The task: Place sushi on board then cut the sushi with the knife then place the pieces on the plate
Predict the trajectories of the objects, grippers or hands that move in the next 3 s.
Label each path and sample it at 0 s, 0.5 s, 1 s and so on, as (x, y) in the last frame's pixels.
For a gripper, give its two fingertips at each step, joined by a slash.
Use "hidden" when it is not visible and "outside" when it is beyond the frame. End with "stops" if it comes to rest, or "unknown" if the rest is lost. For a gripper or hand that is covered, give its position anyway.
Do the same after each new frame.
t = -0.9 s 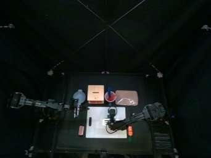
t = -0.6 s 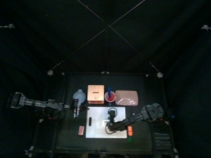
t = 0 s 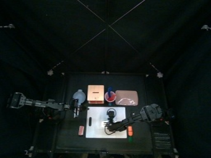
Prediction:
robot's right gripper: (108, 125)/(115, 125) (109, 123)/(116, 123) (110, 114)/(116, 110) (113, 99)/(118, 94) (112, 97)/(115, 92) (112, 97)/(114, 91) (112, 100)/(115, 94)

